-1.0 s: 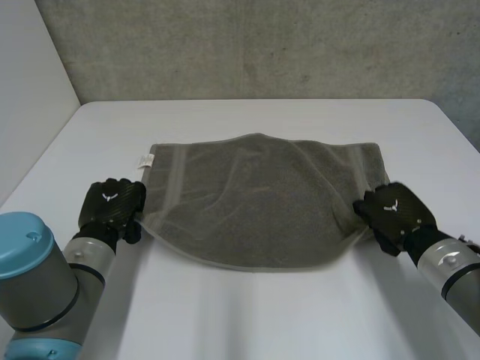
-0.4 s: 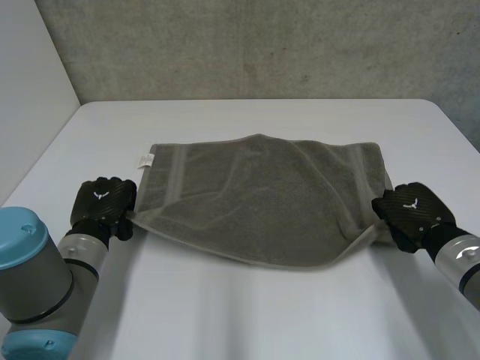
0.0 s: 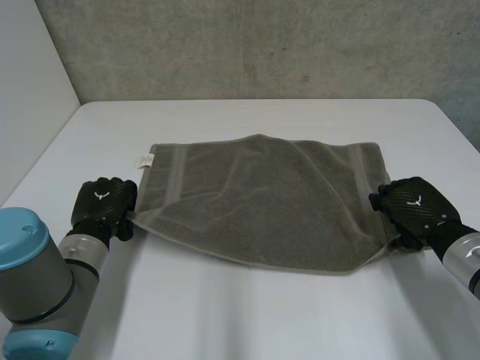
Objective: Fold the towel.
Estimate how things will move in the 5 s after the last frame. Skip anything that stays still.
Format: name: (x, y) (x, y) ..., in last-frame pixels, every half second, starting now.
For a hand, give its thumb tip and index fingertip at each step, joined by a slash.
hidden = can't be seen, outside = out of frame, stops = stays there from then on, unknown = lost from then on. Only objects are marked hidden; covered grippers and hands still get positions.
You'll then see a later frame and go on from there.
grey towel: (266, 199) (265, 196) (271, 196) (278, 206) (277, 207) (276, 202) (288, 203) (318, 204) (306, 207) (284, 209) (286, 210)
left hand: (130, 221)/(133, 210) (127, 218)/(131, 207) (107, 212)/(112, 200) (110, 202)/(116, 188) (149, 187)/(156, 159) (149, 200)/(159, 146) (134, 221)/(142, 157) (142, 234)/(146, 165) (156, 225)/(159, 152) (190, 218)/(199, 141) (219, 229)/(234, 152)
right hand: (397, 241)/(373, 201) (399, 229)/(383, 207) (444, 213)/(427, 190) (450, 198)/(432, 175) (398, 179)/(378, 149) (398, 194)/(375, 145) (413, 214)/(388, 159) outside (253, 196)/(234, 167) (287, 225)/(259, 189) (357, 233)/(333, 198)

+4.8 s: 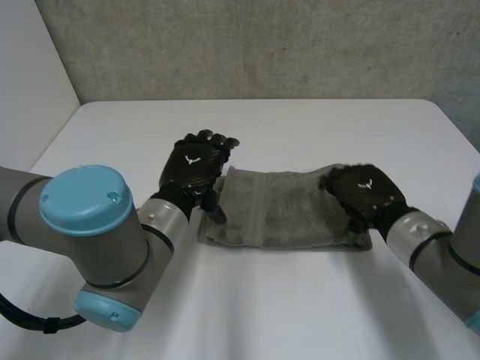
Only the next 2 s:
grey towel: (285, 209) (287, 210) (283, 215) (280, 219) (277, 223)
left hand: (223, 220)/(237, 142) (213, 243)/(229, 167) (210, 228)/(220, 150) (208, 212)/(211, 132) (205, 200)/(204, 118)
right hand: (353, 228)/(323, 183) (365, 241)/(349, 220) (337, 241)/(317, 204) (310, 241)/(284, 187) (289, 241)/(259, 173)

